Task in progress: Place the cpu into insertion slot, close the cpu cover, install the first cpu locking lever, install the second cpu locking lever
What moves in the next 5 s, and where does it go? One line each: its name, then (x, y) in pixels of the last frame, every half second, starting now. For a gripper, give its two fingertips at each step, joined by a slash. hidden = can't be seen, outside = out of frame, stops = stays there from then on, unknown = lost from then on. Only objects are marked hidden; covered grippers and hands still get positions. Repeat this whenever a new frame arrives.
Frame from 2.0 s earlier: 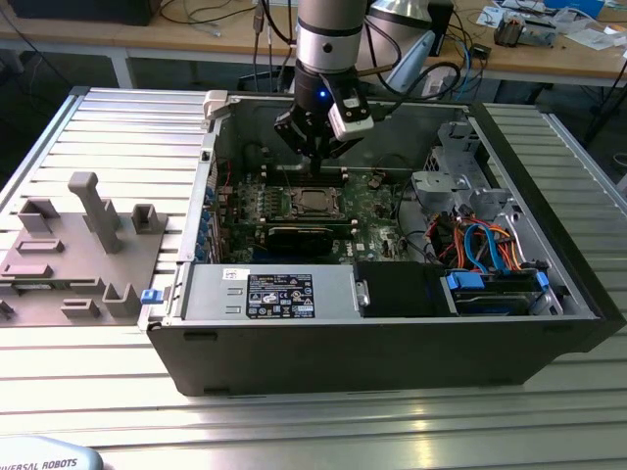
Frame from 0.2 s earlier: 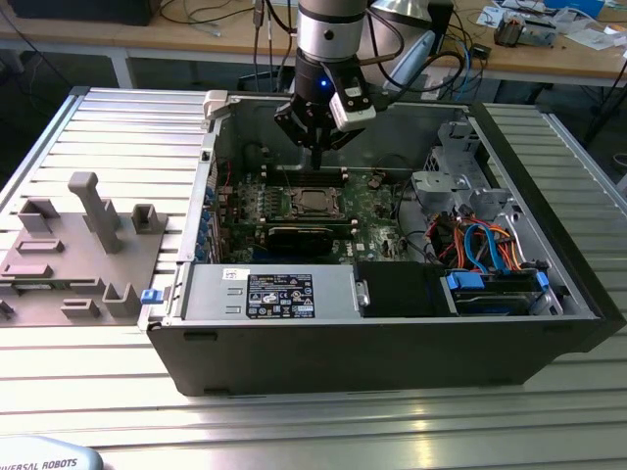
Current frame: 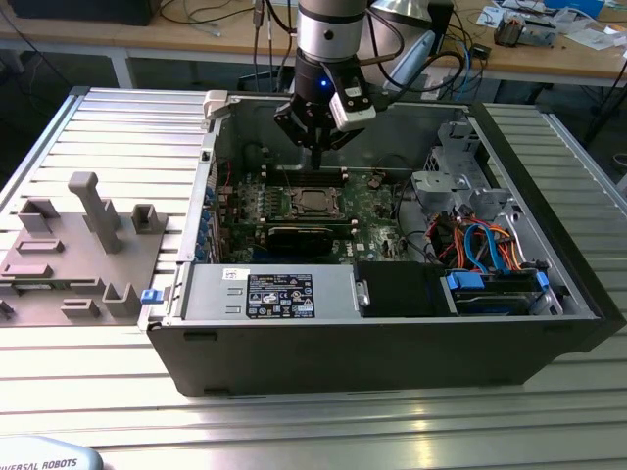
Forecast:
gripper: (315, 166)/(315, 166) (313, 166)/(313, 166) (310, 166)/(309, 166) (284, 167)/(284, 167) (278, 168)/(277, 168) (271, 169)/(271, 169) (268, 169)/(268, 169) stops

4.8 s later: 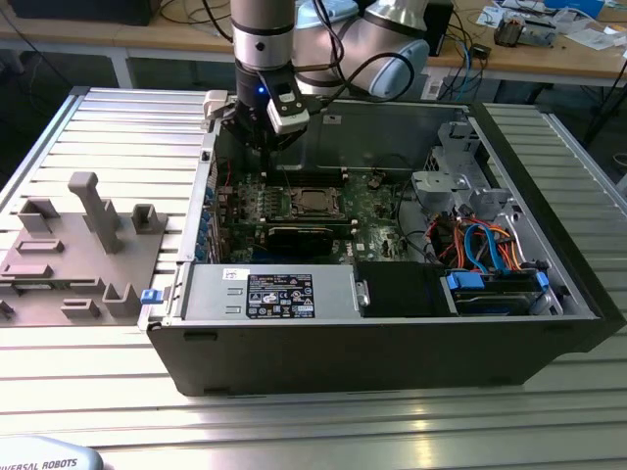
first metal cpu locking lever: (287, 179) (287, 179) (293, 179) (306, 179) (308, 180) (310, 180) (310, 180) (310, 182) (311, 183) stops
gripper: (266, 166)/(266, 166) (271, 165)/(271, 165) (280, 165)/(280, 165) (294, 165)/(294, 165) (302, 166)/(302, 166) (306, 171)/(306, 171) (308, 175)/(308, 175) (308, 178)/(307, 178) (308, 180)/(308, 180) (312, 184)/(312, 184) (316, 186)/(316, 186)

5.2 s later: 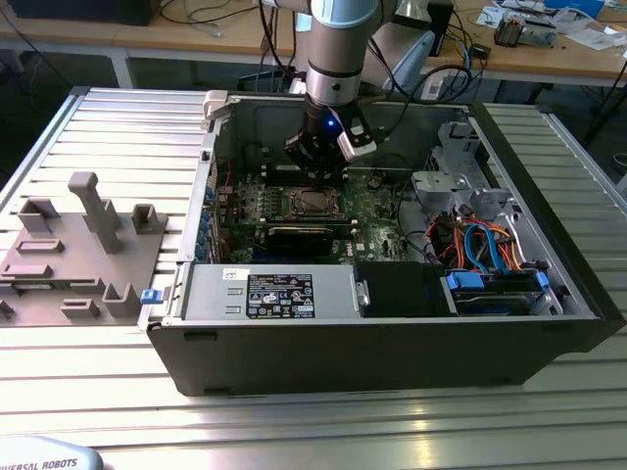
gripper: (317, 187)/(317, 187) (321, 187)/(321, 187) (324, 187)/(324, 187) (325, 186)/(325, 186) (326, 182)/(325, 182) (326, 186)/(326, 186) (328, 198)/(327, 198) (328, 198)/(328, 198) (330, 187)/(330, 187) (331, 179)/(331, 179) (331, 179)/(331, 179)

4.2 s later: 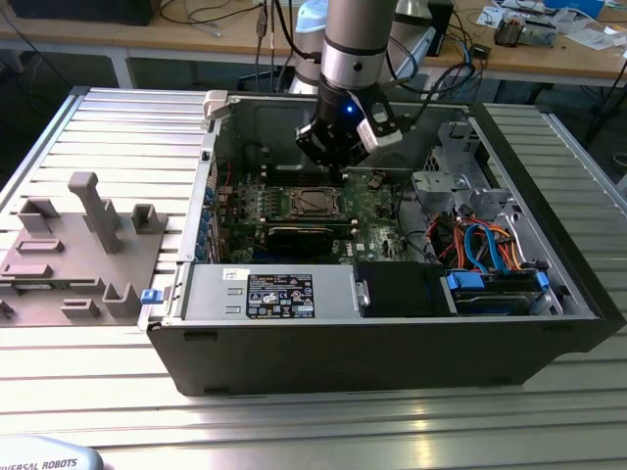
gripper: (331, 182)/(330, 182) (331, 179)/(331, 179) (331, 179)/(331, 179) (331, 179)/(331, 179) (332, 185)/(332, 185) (333, 197)/(333, 197) (334, 203)/(333, 203) (327, 206)/(327, 206) (312, 210)/(312, 210) (304, 211)/(304, 211) (308, 213)/(307, 213)

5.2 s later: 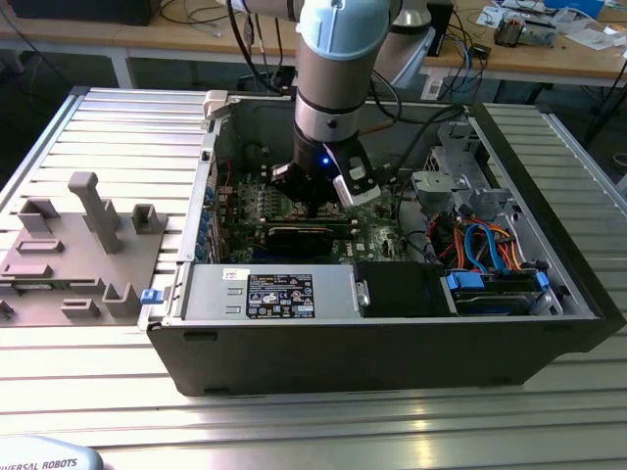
gripper: (312, 213)/(312, 213) (313, 206)/(313, 206) (313, 202)/(312, 202) (311, 206)/(310, 206) (302, 212)/(302, 212) (296, 217)/(296, 217) (293, 215)/(292, 215) (290, 214)/(290, 214) (290, 214)/(289, 214) (290, 207)/(290, 207) (303, 206)/(302, 206)

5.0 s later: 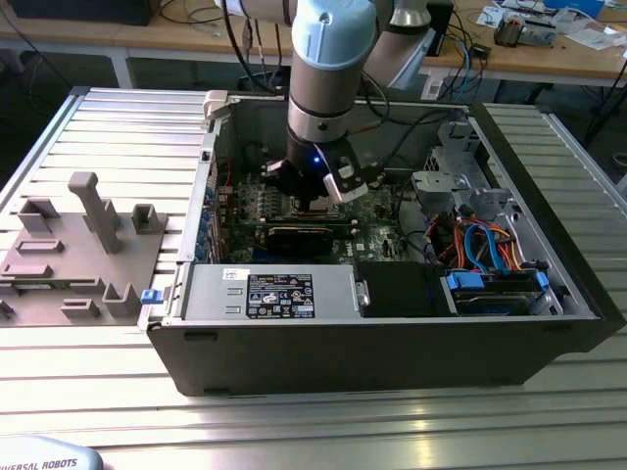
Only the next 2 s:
gripper: (303, 206)/(302, 206) (316, 205)/(316, 205) (321, 200)/(321, 200) (321, 194)/(321, 194) (322, 189)/(321, 189)

